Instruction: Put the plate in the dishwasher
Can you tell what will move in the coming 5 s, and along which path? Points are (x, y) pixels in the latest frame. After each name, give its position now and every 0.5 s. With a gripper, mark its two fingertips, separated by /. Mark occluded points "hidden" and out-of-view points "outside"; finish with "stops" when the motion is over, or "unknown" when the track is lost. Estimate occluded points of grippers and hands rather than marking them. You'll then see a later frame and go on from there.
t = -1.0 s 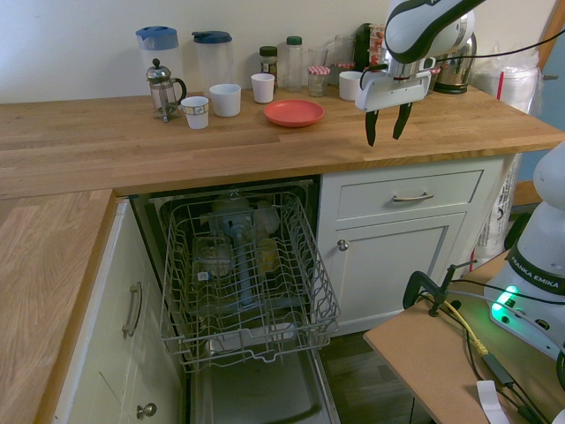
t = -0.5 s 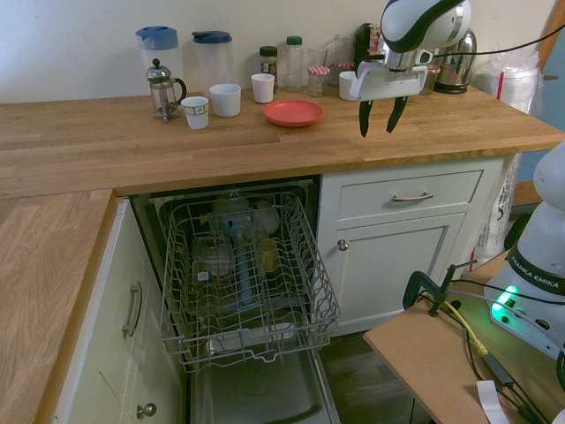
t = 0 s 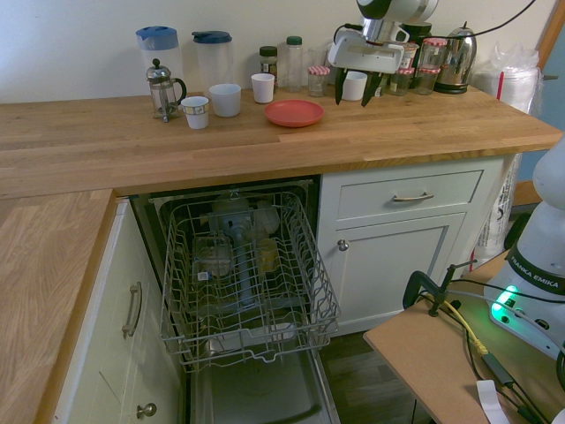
red plate: (293, 113) (293, 113) (293, 113) (293, 113) (293, 113) (292, 112) (295, 110) (295, 102) (287, 90) (263, 123) (245, 153)
robot gripper: (337, 104)/(363, 106) (311, 97)/(335, 103) (307, 102)/(332, 109) (307, 106)/(330, 112) (311, 110)/(327, 113) (314, 113)/(323, 114) (320, 110)/(325, 109) (321, 94)/(325, 92) (312, 71)/(315, 68) (274, 90)/(276, 86) (244, 116)/(245, 112)

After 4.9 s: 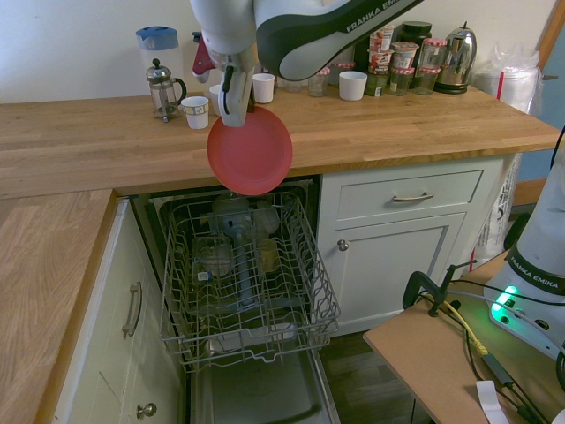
red plate: (250, 150) (232, 163) (217, 183) (203, 227) (213, 254) (214, 272) (223, 284) (221, 290) (217, 295) (218, 299) (220, 301)
robot gripper: (250, 113)/(251, 109) (229, 127)/(230, 122) (212, 159)/(212, 154) (195, 212)/(194, 206) (205, 244)/(204, 239) (205, 264)/(203, 260) (209, 274)/(208, 270) (209, 280)/(206, 274) (207, 286)/(202, 277) (206, 294)/(196, 275) (201, 299)/(188, 270)

